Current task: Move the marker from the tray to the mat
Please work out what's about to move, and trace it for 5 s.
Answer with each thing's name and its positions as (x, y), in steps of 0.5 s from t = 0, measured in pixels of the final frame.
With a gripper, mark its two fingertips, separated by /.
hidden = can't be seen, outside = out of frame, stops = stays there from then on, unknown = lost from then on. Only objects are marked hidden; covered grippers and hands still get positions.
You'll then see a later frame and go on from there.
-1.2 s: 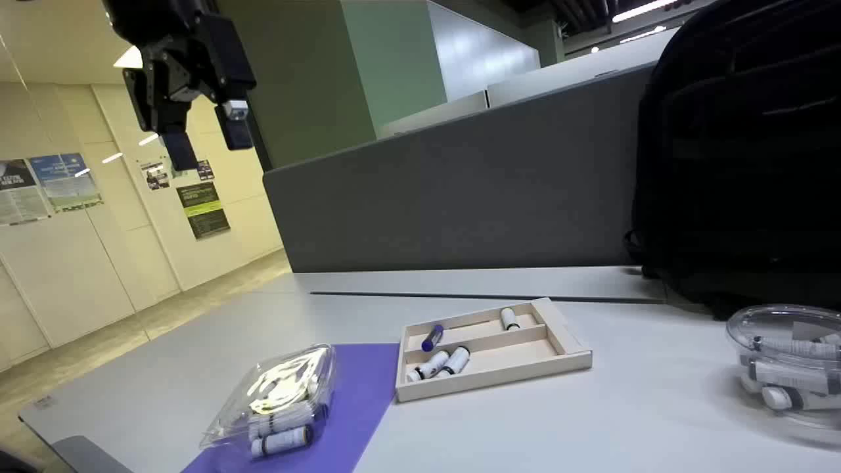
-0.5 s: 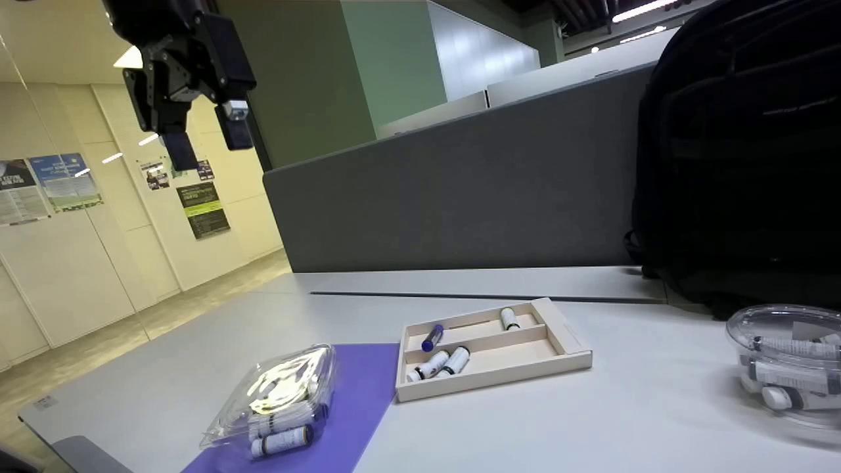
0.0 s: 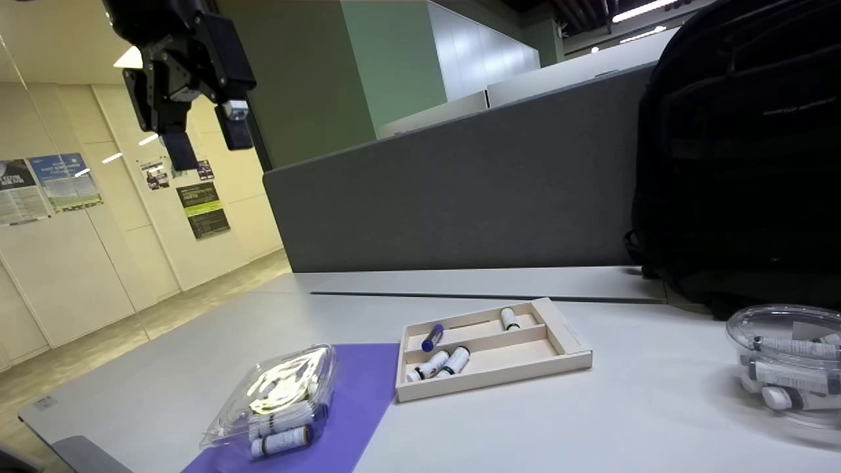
blue marker: (432, 338) (432, 338) (432, 338) (432, 338) (432, 338) (432, 338) (432, 338) (432, 338) (432, 338) (422, 328) (411, 318)
black two-finger gripper: (185, 168)/(240, 147) (217, 168)/(272, 147) (290, 193)/(347, 172) (341, 212)/(400, 189) (352, 223)/(412, 200) (368, 250)/(427, 232) (397, 286)/(454, 273) (411, 313)/(467, 302) (409, 334)/(465, 323) (404, 328)/(446, 319) (400, 322)/(428, 315)

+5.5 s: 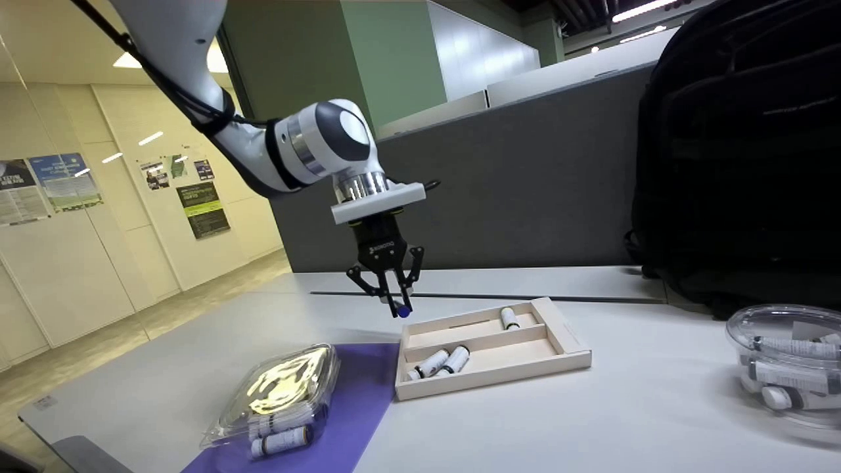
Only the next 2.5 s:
blue marker: (401, 309) (388, 322) (376, 336) (371, 349) stops
black two-finger gripper: (396, 317)/(410, 311) (383, 330)/(397, 325) (370, 343)/(384, 339) (361, 353)/(383, 346) (354, 346)/(394, 334) (351, 336)/(401, 321)

